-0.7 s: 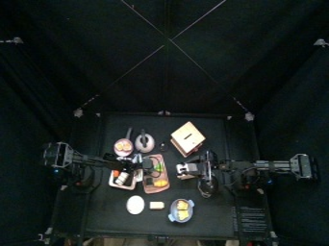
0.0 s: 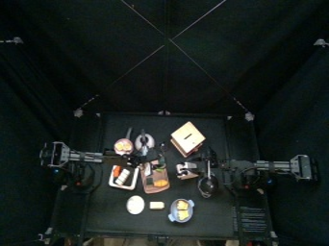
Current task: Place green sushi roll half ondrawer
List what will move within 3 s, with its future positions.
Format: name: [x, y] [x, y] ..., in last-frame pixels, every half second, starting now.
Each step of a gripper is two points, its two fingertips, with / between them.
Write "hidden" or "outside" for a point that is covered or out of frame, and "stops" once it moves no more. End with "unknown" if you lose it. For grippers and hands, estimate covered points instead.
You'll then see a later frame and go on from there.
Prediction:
green sushi roll half: [153, 165] [167, 143] [179, 135] stops
robot's left gripper: [162, 155]/[164, 166] [172, 135]/[177, 144] [180, 128]/[186, 135] stops
robot's right gripper: [188, 170]/[189, 159] [191, 167]/[193, 158] [193, 165]/[196, 156] stops

